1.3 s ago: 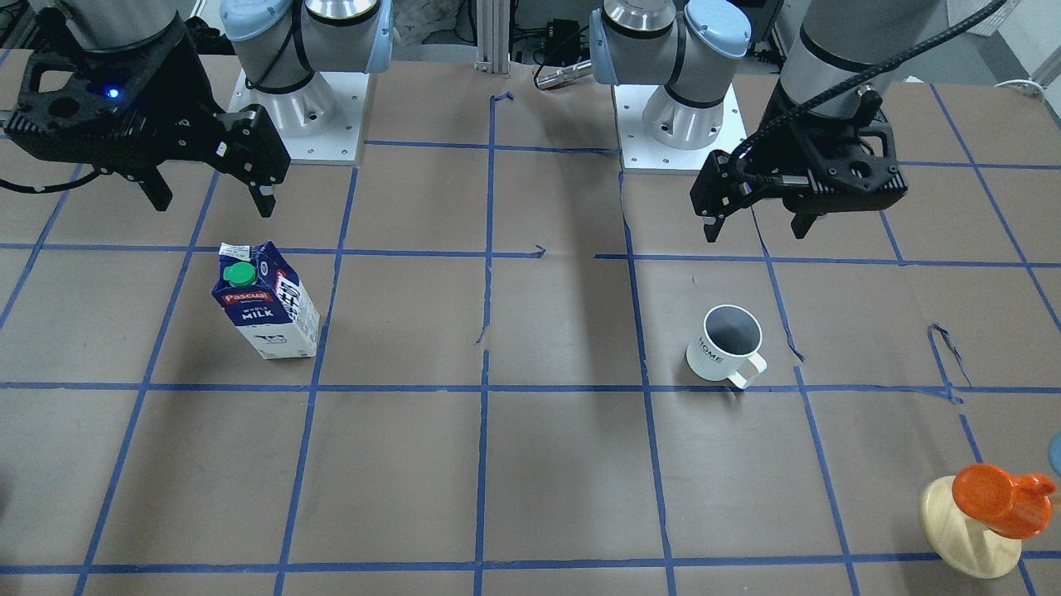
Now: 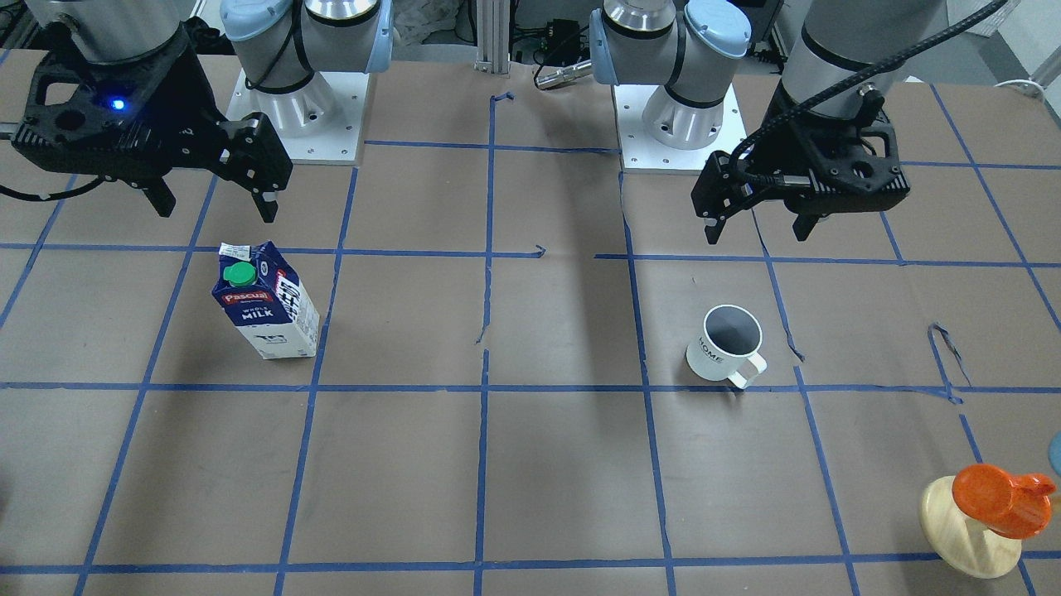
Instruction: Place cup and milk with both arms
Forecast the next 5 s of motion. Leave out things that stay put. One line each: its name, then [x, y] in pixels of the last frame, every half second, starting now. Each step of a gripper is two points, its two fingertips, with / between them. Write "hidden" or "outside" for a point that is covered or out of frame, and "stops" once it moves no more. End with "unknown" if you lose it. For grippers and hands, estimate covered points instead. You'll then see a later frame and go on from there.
blue and white milk carton: [267, 301] [267, 301] [267, 301] [267, 301] [267, 301] [267, 301] [267, 301] [267, 301] [262, 308] [268, 314] [298, 317]
white mug: [726, 344] [726, 344] [726, 344] [726, 344] [726, 344] [726, 344] [725, 344] [722, 344] [708, 349] [644, 347] [531, 337]
robot's left gripper: [794, 235]/[713, 239] [793, 233]/[713, 237] [796, 232]/[715, 236] [800, 231]/[719, 235] [830, 254]/[753, 253] [806, 310]/[742, 310] [786, 329]/[729, 329] [764, 335]/[730, 336] [744, 340]/[742, 340] [657, 345]/[654, 345] [552, 322]/[549, 322]
robot's right gripper: [270, 216]/[176, 211] [276, 217]/[185, 212] [279, 216]/[188, 212] [279, 216]/[189, 211] [281, 225]/[193, 226] [273, 252]/[195, 260] [289, 265]/[220, 273] [286, 270]/[231, 277] [267, 278]/[234, 281] [266, 281]/[232, 283] [305, 280]/[272, 281]

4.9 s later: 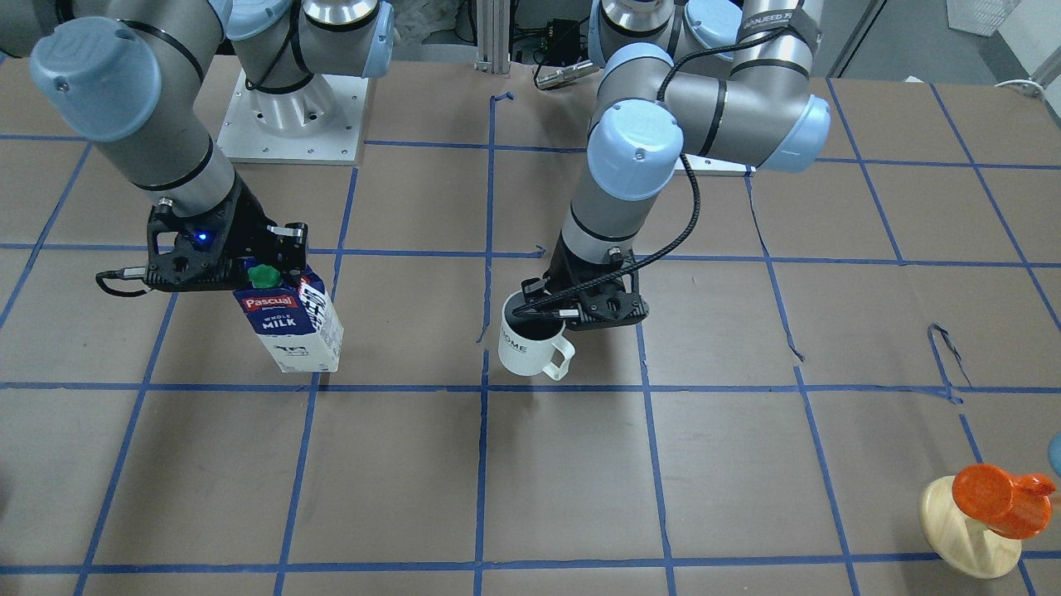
blue and white milk carton: [290, 316] [323, 321] [356, 326] [385, 330] [401, 331] [417, 332] [426, 333] stops
white mug: [534, 336] [522, 338] [511, 341] [502, 343] stops
robot's left gripper: [566, 325]/[563, 325] [531, 325]/[528, 325] [525, 332]/[523, 332] [548, 334]/[516, 338] [643, 335]/[579, 342] [734, 298]/[660, 295] [777, 239]/[690, 232] [780, 232]/[694, 228] [810, 221]/[723, 221] stops
robot's right gripper: [294, 281]/[261, 282] [331, 281]/[298, 281] [372, 287]/[340, 287] [398, 291]/[365, 292] [428, 294]/[396, 294] [441, 296]/[409, 297] [450, 295]/[393, 296] [418, 300]/[337, 299] [318, 248]/[225, 246] [289, 175]/[194, 174] [292, 161]/[200, 159]

